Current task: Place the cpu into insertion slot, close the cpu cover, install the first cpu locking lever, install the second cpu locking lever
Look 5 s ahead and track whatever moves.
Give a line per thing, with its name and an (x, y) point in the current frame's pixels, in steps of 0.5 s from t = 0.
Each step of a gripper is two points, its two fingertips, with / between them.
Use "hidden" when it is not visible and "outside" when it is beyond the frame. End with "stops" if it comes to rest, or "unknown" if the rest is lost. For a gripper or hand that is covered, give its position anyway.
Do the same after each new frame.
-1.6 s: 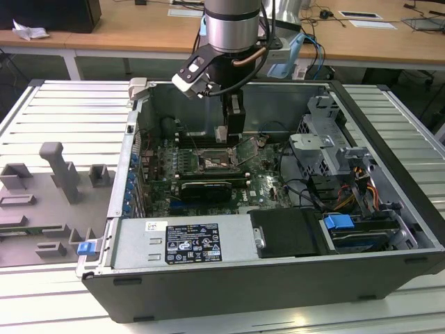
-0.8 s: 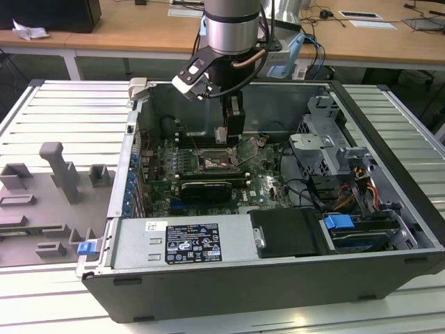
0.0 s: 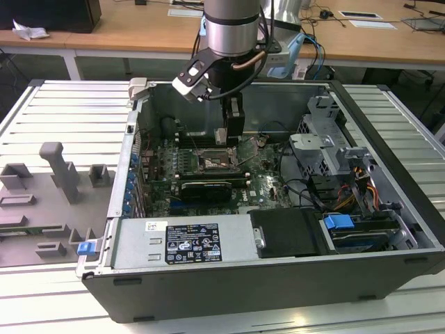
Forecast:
gripper: (232, 148)/(229, 133) (232, 149)/(229, 134) (230, 150)/(228, 135) (230, 150)/(227, 135) (229, 151)/(227, 136) (229, 151)/(226, 136) (229, 152)/(226, 137) (228, 151)/(225, 136) (226, 153)/(224, 138) stops

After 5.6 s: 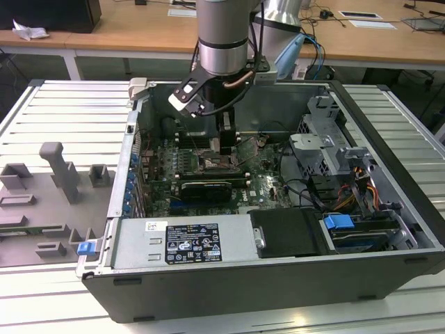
silver square CPU: (220, 145) (220, 147) (220, 148) (220, 149) (218, 151) (216, 154) (216, 155) stops
gripper: (225, 157)/(223, 142) (225, 159)/(223, 144) (225, 160)/(223, 145) (224, 160)/(222, 146) (221, 164)/(219, 149) (220, 166)/(218, 152) (220, 167)/(218, 152) (220, 167)/(218, 153) (220, 168)/(218, 153) stops

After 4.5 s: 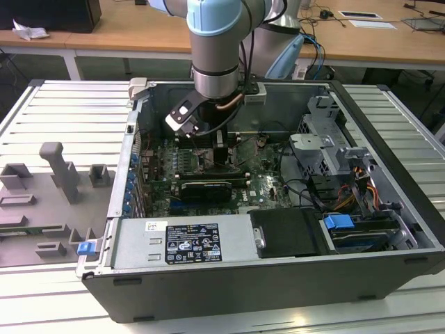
gripper: (220, 169)/(218, 155) (219, 171)/(217, 157) (219, 172)/(217, 157) (219, 172)/(217, 155) (218, 171)/(216, 154) (218, 171)/(216, 154) (219, 168)/(217, 151) (219, 163)/(217, 147) (219, 159)/(218, 155) stops

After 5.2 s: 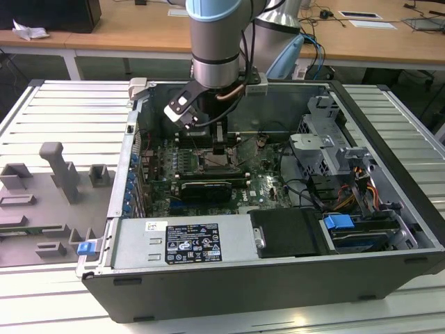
gripper: (219, 157)/(218, 156) (219, 156)/(219, 156) (219, 156)/(219, 156) (222, 156)/(222, 156) (222, 156)/(222, 156) (223, 156)/(223, 156) (225, 156)/(225, 156) (225, 156)/(225, 155) (227, 156)/(227, 155) (228, 155)/(228, 155) (231, 153)/(231, 152)

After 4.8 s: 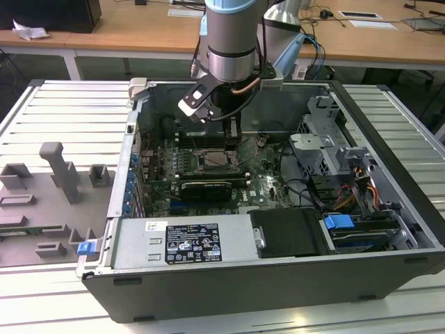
gripper: (229, 153)/(229, 152) (232, 152)/(232, 151) (232, 147)/(232, 146) (236, 146)/(236, 146) (242, 146)/(242, 146) (246, 145)/(246, 145) (256, 145)/(255, 145) (261, 145)/(261, 145) (266, 146)/(266, 146) (266, 149)/(266, 149) (265, 150)/(264, 149)

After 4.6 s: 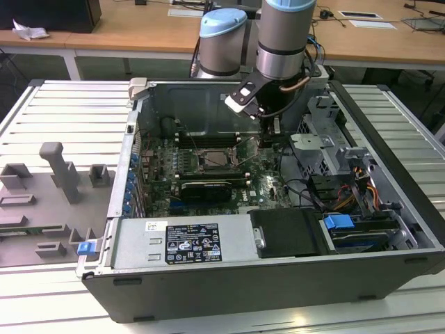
gripper: (265, 150)/(265, 149) (264, 150)/(264, 149) (261, 150)/(261, 150) (261, 150)/(261, 150) (260, 150)/(260, 149) (259, 150)/(259, 149) (258, 150)/(258, 149) (258, 150)/(258, 149) (257, 150)/(257, 149) (254, 150)/(254, 149) (253, 150)/(253, 149)

